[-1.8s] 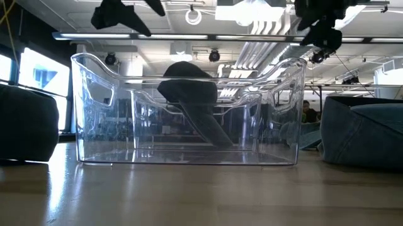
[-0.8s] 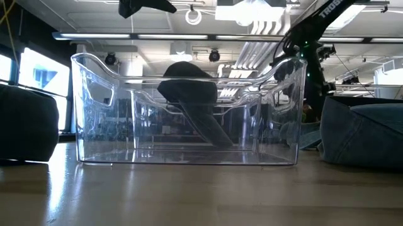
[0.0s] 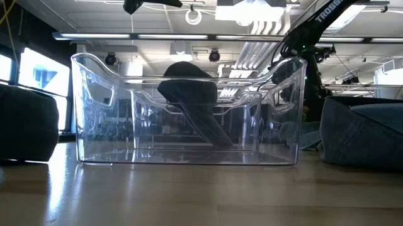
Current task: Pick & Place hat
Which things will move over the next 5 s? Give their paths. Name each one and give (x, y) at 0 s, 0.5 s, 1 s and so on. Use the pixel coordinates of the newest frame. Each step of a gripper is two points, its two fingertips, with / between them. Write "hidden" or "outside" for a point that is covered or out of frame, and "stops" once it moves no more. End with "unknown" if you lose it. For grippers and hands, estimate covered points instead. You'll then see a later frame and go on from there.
dark teal baseball cap: (310, 134) (309, 119) (291, 71) (286, 44) (281, 16) hidden hidden (285, 2) (280, 1) (277, 2) (272, 3)
robot's right gripper: (322, 123)/(322, 123) (321, 89)/(321, 89) (295, 22)/(295, 22) outside outside outside outside outside outside outside outside

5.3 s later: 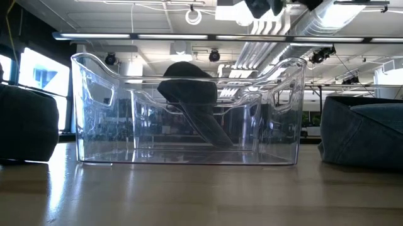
dark teal baseball cap: (268, 3) (276, 4) (285, 5) (285, 4) (284, 3) (286, 3) (276, 7) (261, 5) (268, 3) (282, 3) (291, 4)
robot's right gripper: outside outside outside outside/(274, 6) outside outside outside outside outside outside outside

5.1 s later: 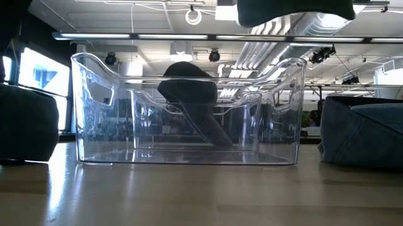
dark teal baseball cap: (293, 4) (283, 6) (296, 6) (295, 5) (271, 5) (262, 5) (275, 4) (284, 7) hidden hidden hidden

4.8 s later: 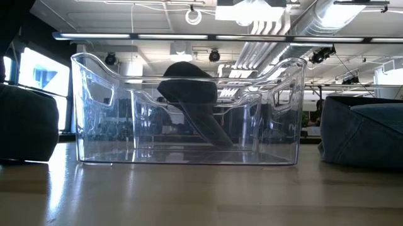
dark teal baseball cap: hidden hidden (283, 3) (288, 5) (293, 6) (281, 4) (295, 6) (291, 8) (284, 9) (280, 6) (251, 8)

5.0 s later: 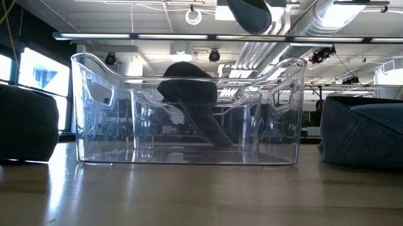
dark teal baseball cap: (251, 8) (219, 11) (232, 31) (209, 40) (205, 59) (200, 65) (199, 71) (207, 73) (197, 73) (187, 74) (181, 76)
robot's left gripper: outside outside outside outside (236, 0)/(236, 0) (227, 17)/(227, 17) (216, 27)/(231, 19) (242, 19)/outside (244, 28)/(262, 15) (210, 22)/(212, 21) (187, 30)/(188, 29)

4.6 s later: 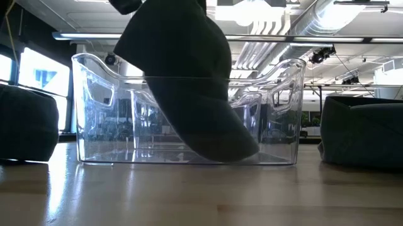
dark teal baseball cap: (185, 74) (180, 77) (176, 79) (179, 78) (184, 75) (165, 86) (160, 94) (168, 88) (177, 82) (186, 77) (195, 73)
robot's left gripper: (204, 21)/(205, 20) (184, 30)/(185, 30) (163, 21)/(187, 15) outside outside outside outside (113, 20)/(157, 6) (180, 8)/outside (197, 17)/outside (211, 6)/(213, 4)

